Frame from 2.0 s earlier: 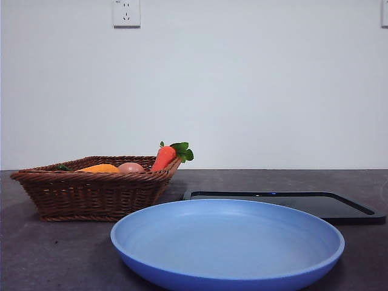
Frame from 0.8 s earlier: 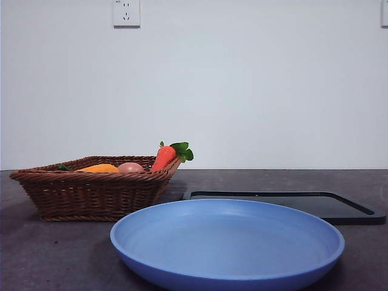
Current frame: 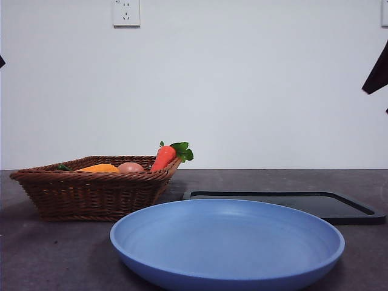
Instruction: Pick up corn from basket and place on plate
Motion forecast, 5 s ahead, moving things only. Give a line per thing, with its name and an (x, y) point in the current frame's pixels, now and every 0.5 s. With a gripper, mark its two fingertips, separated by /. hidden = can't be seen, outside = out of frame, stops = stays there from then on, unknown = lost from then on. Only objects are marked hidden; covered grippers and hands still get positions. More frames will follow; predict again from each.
blue plate: (227, 245) (227, 245) (228, 243) (233, 197) (246, 123) (250, 103) (252, 104) (255, 119) (247, 150) (239, 159) (237, 156)
orange corn cob: (95, 176) (95, 176) (95, 176) (95, 176) (95, 176) (93, 176) (90, 172) (102, 135) (169, 70) (221, 121) (217, 140)
left gripper: (4, 63)/(2, 65) (5, 62)/(3, 65) (6, 63)/(3, 66) (38, 66)/(7, 88) (86, 137)/(50, 143) (100, 178)/(67, 179) (100, 183)/(73, 180) (121, 143)/(91, 137) (191, 74)/(151, 77) (248, 123)/(202, 124) (250, 115)/(204, 128)
right gripper: (365, 92)/(387, 112) (307, 173)/(334, 191) (295, 226)/(313, 235) (297, 181)/(305, 188) (309, 115)/(315, 121) (313, 97)/(319, 104) (315, 97)/(320, 104) (317, 108)/(323, 115) (310, 138)/(315, 144) (302, 147)/(308, 153) (300, 146)/(305, 152)

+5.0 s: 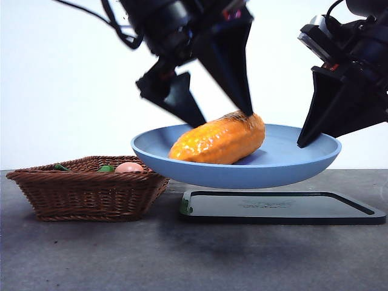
blue plate: (236, 156) (248, 143) (262, 169) (262, 193) stops
orange corn cob: (217, 141) (232, 131) (272, 166) (270, 187) stops
left gripper: (250, 115)/(204, 128) (253, 45)/(213, 74) (250, 33)/(212, 63) (250, 34)/(211, 64) (248, 35)/(209, 64) (238, 42)/(211, 61) (231, 47)/(226, 50) (245, 34)/(240, 37) (250, 18)/(246, 21) outside outside
right gripper: (299, 145)/(305, 152) (308, 137)/(313, 144) (316, 161)/(321, 166) (311, 184)/(321, 194) (319, 148)/(340, 164) (347, 78)/(365, 89) (358, 53)/(365, 56) (354, 52)/(361, 55) (352, 51)/(359, 54) (343, 47)/(350, 51) (332, 41)/(338, 45)

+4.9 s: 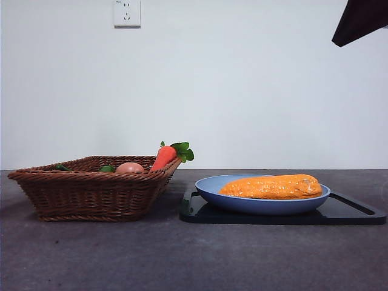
right gripper: (333, 42)/(339, 46) (322, 33)/(328, 37) (311, 21)/(316, 25) (310, 19)/(315, 24) (310, 19)/(315, 23) (313, 16)/(318, 20) outside outside outside outside outside

